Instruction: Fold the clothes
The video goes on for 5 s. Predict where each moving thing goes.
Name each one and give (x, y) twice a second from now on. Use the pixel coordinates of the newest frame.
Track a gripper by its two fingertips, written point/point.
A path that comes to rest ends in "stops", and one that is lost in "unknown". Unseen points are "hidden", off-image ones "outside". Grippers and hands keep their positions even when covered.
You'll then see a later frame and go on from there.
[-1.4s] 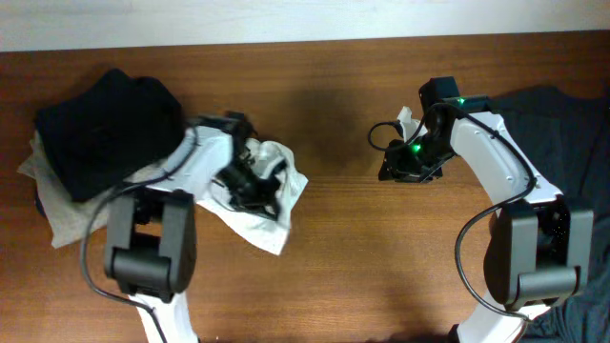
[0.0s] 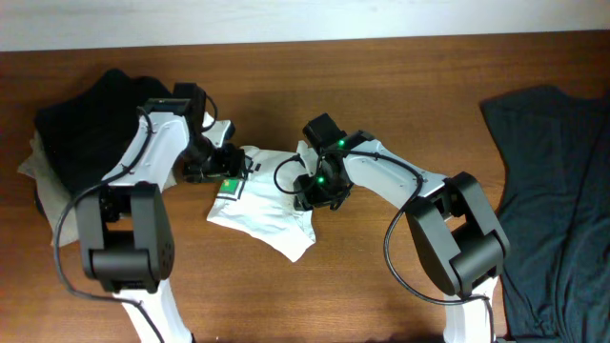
white shirt with green print: (267, 199) (273, 204) (142, 135) (109, 117) stops
robot's left gripper: (216, 179)/(247, 178) (258, 204)/(259, 204) (89, 109)/(91, 109) (101, 67)/(166, 91) (21, 222)/(134, 252) (16, 236)/(132, 266) (16, 236)/(132, 266) (86, 115)/(168, 133) (158, 207)/(215, 216) (167, 213)/(220, 222) (167, 213)/(220, 222)
robot's right gripper: (296, 208)/(313, 204) (303, 214)/(318, 211) (341, 161)/(360, 159) (384, 128)/(426, 121) (452, 178)/(518, 162) (427, 216)/(475, 215) stops

